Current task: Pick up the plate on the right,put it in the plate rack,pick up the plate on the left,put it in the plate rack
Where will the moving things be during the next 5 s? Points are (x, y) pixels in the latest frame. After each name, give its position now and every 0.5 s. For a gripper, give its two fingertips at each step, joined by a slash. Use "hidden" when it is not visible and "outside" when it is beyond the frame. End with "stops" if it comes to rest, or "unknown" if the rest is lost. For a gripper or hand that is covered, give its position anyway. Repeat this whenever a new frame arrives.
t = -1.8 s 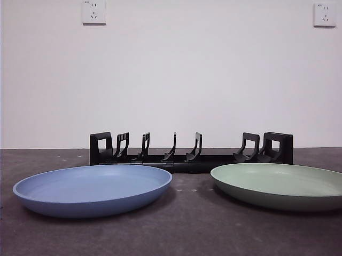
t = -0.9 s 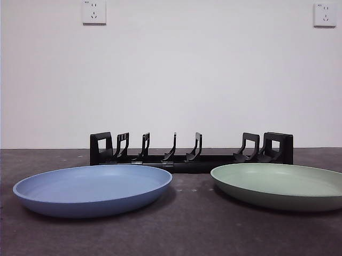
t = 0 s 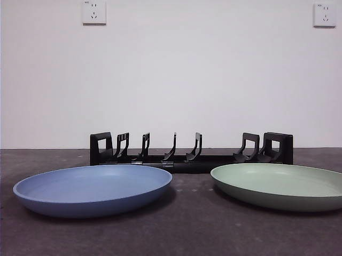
green plate: (286, 187) (286, 187) (286, 187) (286, 187) (286, 187) (286, 187) (286, 187) (286, 187) (284, 184) (274, 148) (245, 85)
right gripper: outside outside outside outside outside (322, 154)/(341, 157) (328, 176)/(341, 180) (335, 182)/(341, 184) (334, 179)/(341, 179) (324, 137)/(331, 137) (300, 77)/(306, 79)

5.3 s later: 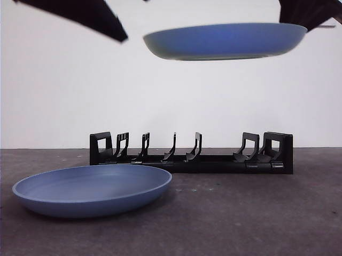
green plate: (225, 42) (215, 30) (216, 28) (214, 27) (199, 24) (186, 22) (155, 18) (145, 61) (139, 107) (139, 120) (139, 122)
left gripper: (125, 40)/(148, 0) (146, 52)/(167, 5) (153, 37)/(161, 18) (156, 38)/(161, 25) (160, 35)/(164, 24) (171, 25)/(170, 17) (161, 5)/(154, 5) (151, 39)/(145, 39) (148, 88)/(142, 87) (150, 95)/(142, 96) (153, 83)/(140, 89)
right gripper: (283, 36)/(289, 40) (270, 28)/(276, 34) (271, 28)/(277, 34) (270, 23)/(278, 33) (251, 0)/(260, 39) outside outside outside outside outside outside

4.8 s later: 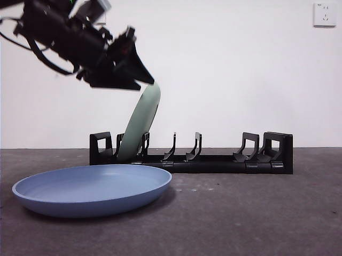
blue plate: (92, 191) (92, 191) (92, 191) (92, 191) (92, 191) (92, 191) (95, 171) (125, 71) (127, 30) (132, 22) (173, 10)
left gripper: (153, 83)/(140, 89) outside outside outside outside outside outside (7, 40)/(71, 6) (58, 51)/(89, 6) (78, 37)/(89, 16) outside
right gripper: outside outside (138, 126)/(173, 134) (142, 139)/(177, 144) (143, 159)/(175, 160) (157, 181)/(167, 181) (161, 150)/(166, 149) (191, 67)/(196, 69) (196, 38)/(201, 42) (191, 30)/(203, 48) outside

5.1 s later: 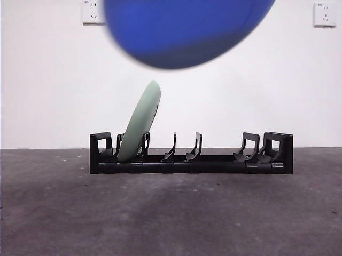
blue plate: (190, 6) (203, 1) (198, 35) (194, 79) (203, 86) (197, 111) (194, 121) stops
left gripper: outside outside (207, 24)/(198, 24) (204, 65)/(196, 65) (214, 72)/(206, 72) (210, 99)/(202, 98) (207, 115)/(199, 113) (208, 120)/(197, 118) (218, 111)/(196, 110) (216, 50)/(199, 54) (193, 15)/(176, 22)

